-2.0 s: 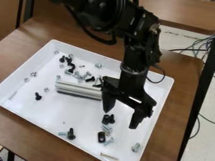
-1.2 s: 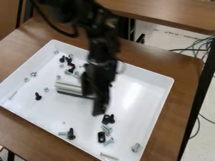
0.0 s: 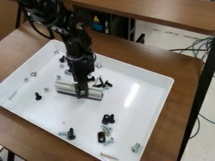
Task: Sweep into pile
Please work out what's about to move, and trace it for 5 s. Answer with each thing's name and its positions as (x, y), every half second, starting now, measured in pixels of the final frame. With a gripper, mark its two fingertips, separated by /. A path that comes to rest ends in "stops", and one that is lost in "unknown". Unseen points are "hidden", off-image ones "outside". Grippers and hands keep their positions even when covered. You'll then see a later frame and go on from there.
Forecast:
aluminum extrusion bar: (79, 90) (79, 91) (76, 91) (86, 93) (108, 104) (130, 116) (132, 122) (125, 128) (121, 129) (96, 109) (76, 91)
thick silver button-head bolt: (136, 148) (136, 148) (136, 148) (136, 148) (136, 148) (136, 148) (135, 148) (135, 149) (133, 147) (131, 144) (131, 144)
black oblong T-nut: (101, 137) (101, 137) (101, 137) (101, 137) (101, 137) (101, 137) (101, 137) (101, 137) (101, 137) (78, 129) (75, 128)
black oblong T-nut: (106, 119) (106, 119) (106, 119) (106, 119) (106, 119) (106, 119) (106, 119) (106, 119) (106, 119) (89, 106) hidden
long black screw: (102, 82) (102, 82) (103, 80) hidden hidden (106, 79) (106, 79) (106, 79) (106, 79) hidden hidden
black wide-head screw: (108, 84) (108, 84) (112, 81) hidden hidden hidden (112, 81) hidden (112, 81) hidden hidden
slim silver screw: (58, 79) (58, 79) (58, 79) (58, 79) (58, 79) (58, 79) (58, 79) (58, 79) (58, 79) (57, 79) (54, 75)
black robot gripper: (78, 85)/(82, 98) (80, 90)/(82, 100) (76, 90)/(79, 98) (84, 90)/(92, 97) (104, 100)/(116, 105) (123, 115)/(137, 116) (125, 121)/(139, 121) (118, 126)/(133, 127) (115, 126)/(129, 129) (90, 106)/(102, 112) (72, 88)/(81, 95)

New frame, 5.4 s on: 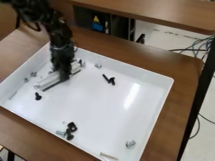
aluminum extrusion bar: (60, 76) (35, 88) (50, 82) (86, 95) (123, 107) (134, 109) (115, 93) (101, 84) (91, 78) (69, 72) (41, 83)
short silver bolt: (98, 66) (98, 66) (98, 66) (98, 66) (98, 66) (98, 66) hidden hidden hidden hidden (59, 57)
long black screw: (106, 79) (106, 79) (106, 79) (106, 79) (106, 79) (106, 79) hidden hidden (68, 64) hidden hidden
black wide-head screw: (112, 81) (112, 81) (112, 81) (112, 81) (112, 81) (112, 81) hidden hidden hidden hidden (59, 62)
black socket-head bolt: hidden (66, 67) hidden hidden (42, 77) (42, 77) (42, 77) (42, 77) (42, 77) (42, 77) hidden
slim silver screw: (51, 72) hidden (35, 74) (35, 74) (35, 74) (35, 74) (35, 74) (35, 74) (35, 74) (35, 74) (29, 78)
black robot gripper: (57, 74)/(65, 81) (31, 84)/(40, 92) (48, 79)/(58, 86) (84, 91)/(94, 99) (119, 104)/(129, 112) (130, 105)/(140, 113) (110, 90)/(120, 95) (96, 80)/(106, 85) (86, 75)/(96, 80) (65, 68)/(74, 74) (37, 79)/(47, 85)

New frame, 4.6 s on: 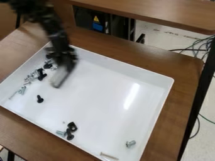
aluminum extrusion bar: (65, 71) (44, 83) (59, 82) (82, 105) (82, 111) (75, 109) (62, 100) (30, 91) (24, 89) (39, 73) (86, 80)
thick silver button-head bolt: (131, 144) (130, 142) (129, 139) (130, 133) (130, 133) (129, 135) (129, 140) (134, 147) (131, 145) (129, 136) (133, 128)
bluish silver bolt: (61, 134) (61, 134) (61, 134) (61, 134) (56, 131) (49, 127) (44, 124) stops
short black screw: (40, 99) (41, 99) (44, 100) (45, 100) (45, 100) (45, 100) (45, 100) hidden hidden (21, 89) (21, 89)
black flanged bolt: (70, 135) (70, 135) (70, 135) (70, 135) (62, 129) (54, 123) (40, 111) hidden hidden (9, 97) (8, 97)
black oblong T-nut: (72, 127) (72, 127) (72, 127) hidden hidden hidden hidden hidden hidden (13, 96) (13, 96)
black oblong T-nut: (48, 66) hidden (43, 67) (43, 67) (43, 67) (43, 67) (43, 67) (43, 67) (43, 67) hidden (43, 67)
short black screw: (40, 71) hidden (35, 73) (35, 73) (35, 73) (35, 73) (35, 73) hidden hidden hidden (35, 73)
black socket-head bolt: (42, 77) hidden hidden (56, 89) hidden hidden hidden (55, 72) stops
slim silver screw: (35, 74) (30, 78) (31, 77) (32, 77) (32, 77) (32, 77) (32, 77) hidden hidden (32, 78) (32, 77)
black robot gripper: (60, 67)/(70, 72) (40, 79)/(50, 85) (56, 77)/(66, 84) (77, 99)/(89, 107) (78, 106)/(89, 114) (73, 104)/(82, 112) (60, 96)/(69, 105) (27, 88)/(36, 96) (21, 85)/(30, 93) (37, 69)/(45, 77) (86, 75)/(93, 83)

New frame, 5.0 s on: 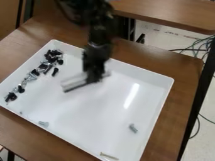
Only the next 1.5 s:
aluminum extrusion bar: (86, 80) (103, 91) (120, 102) (127, 106)
black robot gripper: (86, 75)/(93, 83) (103, 85)/(107, 99) (119, 95)/(121, 114) (102, 82)/(107, 100)

